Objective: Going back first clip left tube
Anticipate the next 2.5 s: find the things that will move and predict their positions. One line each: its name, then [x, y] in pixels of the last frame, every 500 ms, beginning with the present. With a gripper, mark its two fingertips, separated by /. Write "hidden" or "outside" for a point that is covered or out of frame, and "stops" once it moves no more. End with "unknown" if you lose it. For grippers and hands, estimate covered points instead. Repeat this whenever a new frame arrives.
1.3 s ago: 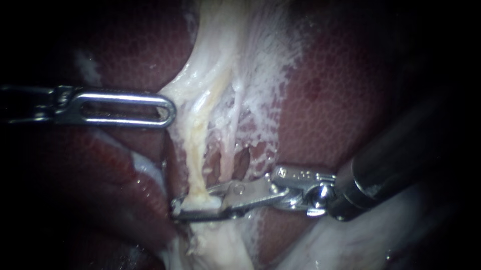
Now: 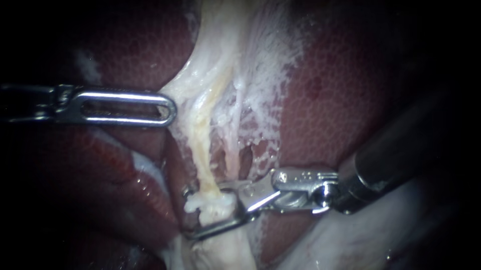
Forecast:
pale gallbladder neck with ducts: [214, 75] [214, 76] [213, 76] [214, 77] [219, 81] [224, 85]
white surgical clip: [208, 201] [208, 203] [208, 204] [209, 204] [215, 206] [220, 207]
left gripper: [176, 109]/[172, 113] [176, 109]/[172, 113] [176, 110]/[172, 113] [178, 111]/[174, 115] [187, 120]/[184, 123] [201, 132]/[196, 135]
right gripper: [186, 193]/[187, 236] [221, 172]/[225, 220] [258, 151]/[265, 204] [302, 127]/[311, 184] [308, 120]/[317, 178] [304, 119]/[314, 177]

